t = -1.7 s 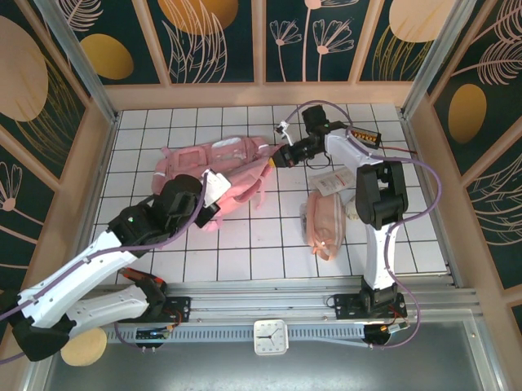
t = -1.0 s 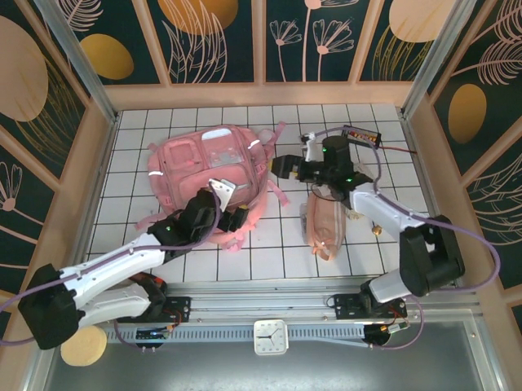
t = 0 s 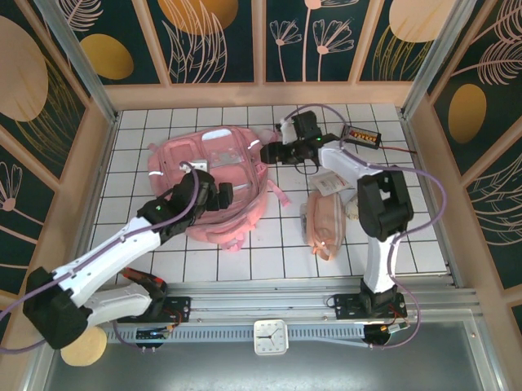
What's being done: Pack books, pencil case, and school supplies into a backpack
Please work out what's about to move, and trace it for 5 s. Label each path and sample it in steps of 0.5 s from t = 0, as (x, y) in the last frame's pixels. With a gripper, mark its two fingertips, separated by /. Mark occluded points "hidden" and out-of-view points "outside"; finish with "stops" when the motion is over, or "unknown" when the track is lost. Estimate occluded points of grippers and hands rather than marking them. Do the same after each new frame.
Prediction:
pink backpack: (210, 184) (210, 184) (210, 184) (210, 184) (210, 200) (208, 200) (208, 200) (208, 200) (211, 195) (215, 189) (221, 182)
robot's left gripper: (193, 188)/(224, 186) (203, 193)/(229, 206) (219, 195)/(229, 205) (221, 191)/(222, 192) (211, 206)/(211, 206) (206, 202)/(206, 203) (206, 202)/(207, 203) (206, 202)/(207, 203) (213, 195)/(213, 195) (227, 190)/(228, 191) (236, 183)/(236, 183)
robot's right gripper: (262, 158)/(275, 157) (262, 162)/(275, 159) (262, 163)/(275, 161) (266, 166)/(277, 152) (260, 169)/(265, 145) (254, 185)/(255, 163) (253, 185)/(254, 175) (258, 180)/(258, 179) (258, 185)/(258, 184) (261, 189)/(261, 189) (265, 197)/(265, 197)

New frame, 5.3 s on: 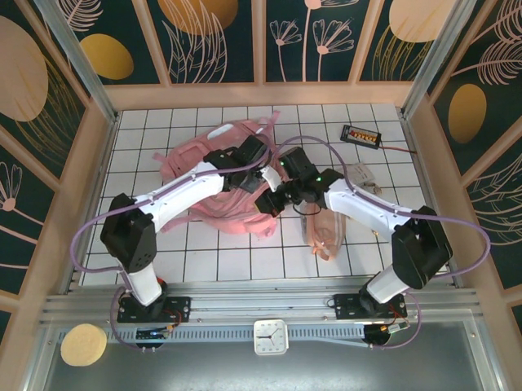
pink backpack: (223, 177) (226, 177) (228, 177) (229, 178) (229, 178) (231, 179) stops
robot's left gripper: (245, 174)/(245, 175) (249, 176)/(250, 176) (252, 176)/(253, 176) (252, 175)/(253, 175) (252, 175)/(253, 175) (252, 173)/(252, 173) (255, 175)/(255, 175) stops
robot's right gripper: (254, 207)/(255, 206) (272, 193)/(285, 176) (280, 194)/(289, 176) (275, 184)/(283, 169) (273, 178)/(279, 166) (272, 176)/(272, 176) (274, 184)/(275, 183) (278, 189)/(278, 189) (264, 198)/(265, 198) (270, 190)/(281, 187) (273, 166)/(282, 169)

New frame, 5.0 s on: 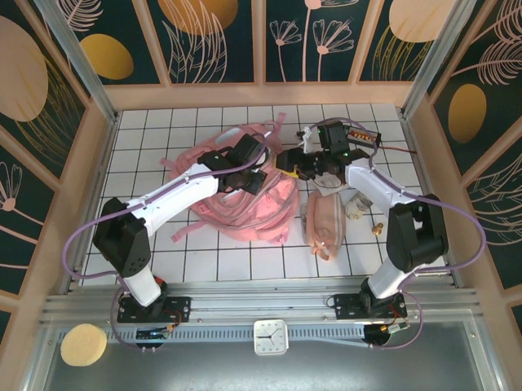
pink backpack: (234, 182) (234, 182) (226, 182) (223, 181) (220, 180) (219, 179) (218, 179) (217, 180) (221, 182) stops
robot's left gripper: (254, 178)/(254, 179) (253, 179)/(254, 179) (238, 172)/(254, 180) (224, 208)/(238, 203) (233, 203)/(246, 198) (231, 200)/(242, 196) (228, 197)/(229, 197) (225, 197)/(225, 197) (226, 202)/(226, 202) (226, 208)/(227, 207) (223, 209)/(223, 209)
robot's right gripper: (273, 166)/(282, 169) (270, 169)/(277, 172) (257, 170)/(258, 171) (243, 160)/(243, 161) (242, 162)/(243, 163) (239, 163)/(240, 163) (234, 164)/(235, 165) (240, 163)/(241, 164) (248, 164)/(251, 165) (253, 164)/(260, 164) (245, 170)/(256, 177)

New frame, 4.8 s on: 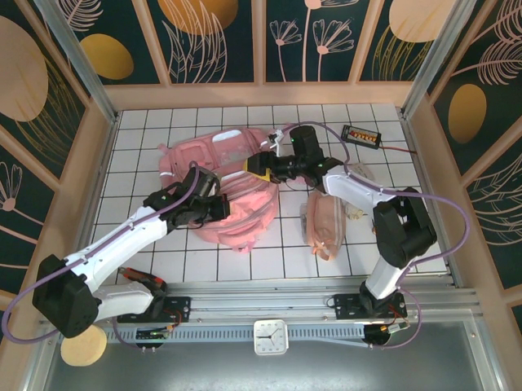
pink backpack: (220, 185) (220, 185) (220, 184) (219, 184) (216, 182) (231, 178) (232, 178) (237, 174) (241, 173) (239, 171) (237, 169)
robot's left gripper: (225, 209)/(225, 209) (223, 209)/(223, 209) (223, 209)/(223, 209) (224, 208)/(224, 208) (225, 207)/(225, 207) (213, 214)/(214, 214) (196, 212)/(197, 212) (195, 205)/(199, 204) (178, 187)/(195, 186) (213, 167)/(230, 172) (241, 169)/(257, 178)
robot's right gripper: (244, 168)/(253, 172) (248, 177)/(260, 185) (248, 182)/(260, 192) (244, 179)/(257, 190) (251, 180)/(252, 181) (272, 172)/(272, 173) (273, 176)/(273, 176) (274, 173)/(275, 174) (278, 163)/(287, 168) (271, 151)/(279, 157) (266, 143)/(266, 143)

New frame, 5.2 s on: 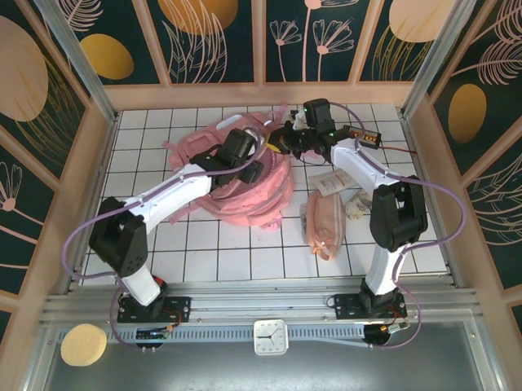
pink backpack: (237, 169) (237, 169) (237, 171) (235, 176) (235, 178) (237, 179) (240, 180) (242, 182) (242, 182) (244, 182) (297, 186)
peach fabric pencil case: (325, 223) (325, 223) (325, 223) (325, 223) (319, 221) (300, 208) (277, 193) (255, 178) (244, 169) (248, 171) (294, 176)
robot's left gripper: (237, 156)/(254, 165) (239, 147)/(240, 148) (235, 153)/(236, 153) (232, 159)/(233, 159) (232, 161)/(233, 161) (234, 161)/(235, 161) (237, 158)/(238, 158) (243, 155)/(244, 155) (248, 154)/(249, 154) (246, 157)/(247, 157) (251, 158)/(252, 158)
robot's right gripper: (266, 142)/(266, 143) (279, 136)/(292, 147) (311, 183)/(335, 189) (299, 221)/(323, 218) (308, 215)/(308, 215) (302, 185)/(303, 185) (275, 163)/(275, 163) (256, 169)/(257, 170) (239, 159)/(244, 165) (252, 162)/(273, 177) (317, 146)/(335, 166)

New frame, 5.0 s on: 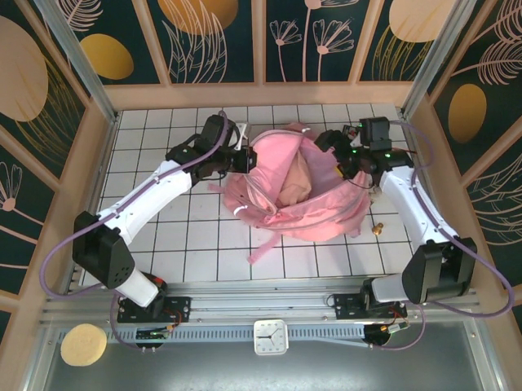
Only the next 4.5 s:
pink backpack: (297, 186) (269, 182) (241, 180) stops
peach fabric pencil case: (294, 176) (268, 173) (239, 169) (233, 170) stops
robot's left gripper: (250, 158)/(252, 158) (235, 150)/(236, 150) (216, 148)/(217, 148) (215, 149)/(216, 149) (215, 151)/(217, 151) stops
robot's right gripper: (317, 146)/(335, 166) (280, 151)/(299, 167) (256, 132)/(262, 145) (338, 156)/(358, 176) (324, 166)/(344, 184) (324, 168)/(343, 186) (328, 174)/(343, 187) (334, 180)/(340, 184) (327, 180)/(347, 197) (326, 175)/(345, 193)

